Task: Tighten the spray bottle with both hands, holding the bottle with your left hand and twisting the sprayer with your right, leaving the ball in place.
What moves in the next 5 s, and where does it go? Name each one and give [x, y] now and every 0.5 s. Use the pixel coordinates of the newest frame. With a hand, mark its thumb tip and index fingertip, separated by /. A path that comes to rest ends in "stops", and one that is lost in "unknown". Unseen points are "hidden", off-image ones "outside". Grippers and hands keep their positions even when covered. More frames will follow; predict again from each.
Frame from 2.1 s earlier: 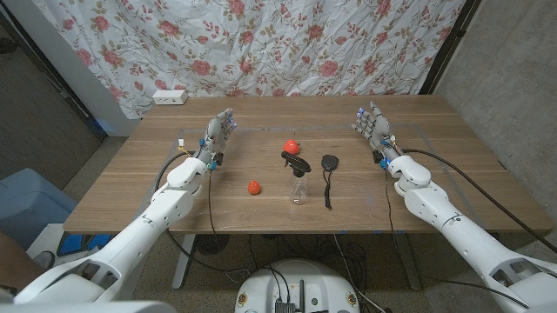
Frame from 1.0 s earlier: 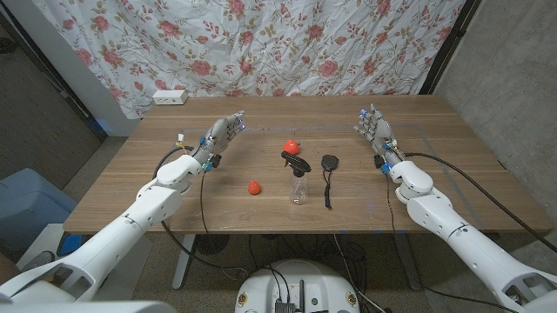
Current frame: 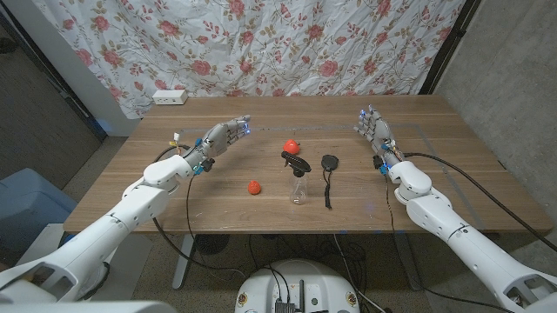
left robot hand: [241, 128]/[250, 116] [246, 133]/[257, 120] [252, 139]/[263, 126] [256, 145]/[268, 132] [263, 152]/[276, 139] [269, 161]/[285, 147] [274, 168]/[291, 154] [278, 174]/[296, 161] [279, 178]/[299, 164] [282, 182]/[303, 168] [285, 186]/[306, 171]
right robot hand: [354, 128]/[370, 106] [358, 129]/[373, 106] [358, 129]/[372, 107] [355, 130]/[369, 108] [353, 132]/[367, 110] [352, 133]/[366, 111] [354, 134]/[367, 113] [357, 136]/[370, 115] [359, 136]/[372, 115] [360, 137]/[373, 116] [363, 138]/[376, 116]

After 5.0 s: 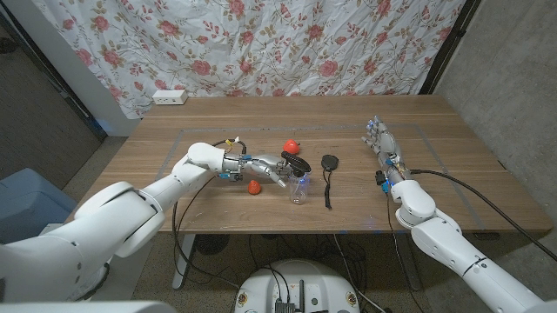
clear spray bottle with black sprayer: [298, 177] [298, 177] [298, 177] [301, 176] [302, 174] [300, 170] [297, 162] [296, 156] [298, 152] [299, 149] [300, 148]
left robot hand: [285, 186]/[306, 171] [287, 188]/[310, 173] [291, 190]/[313, 175] [294, 191]/[314, 176] [296, 190]/[315, 177] [294, 186]/[313, 173] [292, 179]/[311, 166] [292, 174]/[310, 160] [294, 170]/[311, 154] [297, 167]/[312, 151] [299, 165]/[312, 150]
right robot hand: [363, 138]/[376, 116] [366, 140]/[379, 118] [368, 141]/[382, 119] [370, 141]/[384, 120] [371, 142]/[385, 120] [370, 141]/[384, 119] [369, 138]/[383, 116] [368, 135]/[382, 112] [366, 130]/[380, 108] [366, 126]/[378, 103] [365, 122]/[370, 100]

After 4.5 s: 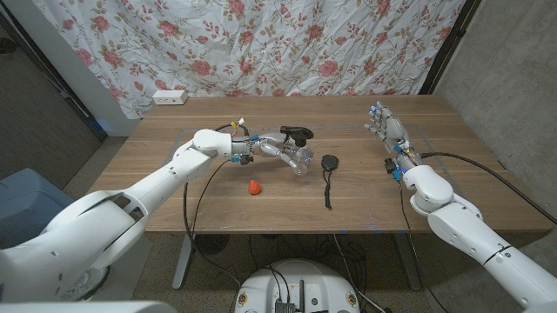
left robot hand: [297, 167]/[312, 151] [299, 165]/[312, 150] [300, 164]/[312, 150] [299, 165]/[312, 150] [300, 165]/[312, 150] [301, 165]/[312, 150] [301, 164]/[312, 149] [301, 161]/[312, 148] [299, 158]/[312, 147] stops
right robot hand: [366, 126]/[378, 103] [365, 122]/[370, 100] [363, 117]/[363, 98] [361, 114]/[355, 99] [343, 108]/[350, 96] [334, 115]/[343, 100] [329, 120]/[337, 104] [325, 125]/[331, 106] [318, 130]/[325, 109] [313, 132]/[319, 112] [309, 133]/[317, 115]

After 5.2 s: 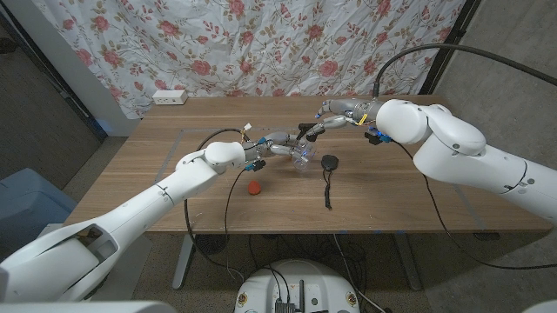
right robot hand: [307, 134]/[316, 116] [306, 133]/[316, 118] [305, 133]/[316, 119] [304, 132]/[317, 121] [303, 132]/[318, 121] [303, 130]/[319, 121] [302, 128]/[319, 121] [301, 127]/[319, 121] [301, 125]/[318, 121] [303, 122]/[318, 121] [305, 120]/[319, 122]

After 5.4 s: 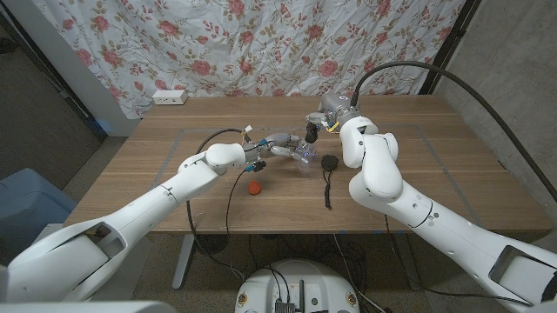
right robot hand: [306, 118]/[319, 123] [303, 116]/[319, 122] [300, 113]/[320, 121] [303, 109]/[323, 117] [309, 108]/[326, 109] [314, 111]/[327, 102] [315, 116]/[323, 102] [316, 122]/[320, 102] [315, 127]/[315, 106] [312, 130]/[311, 110] [312, 131]/[311, 115]

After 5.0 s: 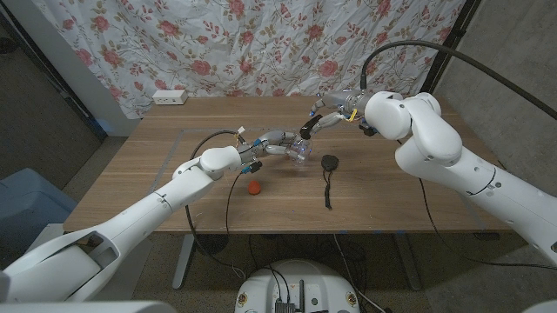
right robot hand: [312, 131]/[311, 115] [310, 132]/[312, 118] [307, 130]/[313, 120] [304, 128]/[316, 120] [304, 127]/[318, 121] [305, 126]/[319, 122] [305, 124]/[320, 123] [304, 121]/[321, 122] [304, 117]/[323, 121] [302, 115]/[324, 118] [304, 111]/[324, 114]

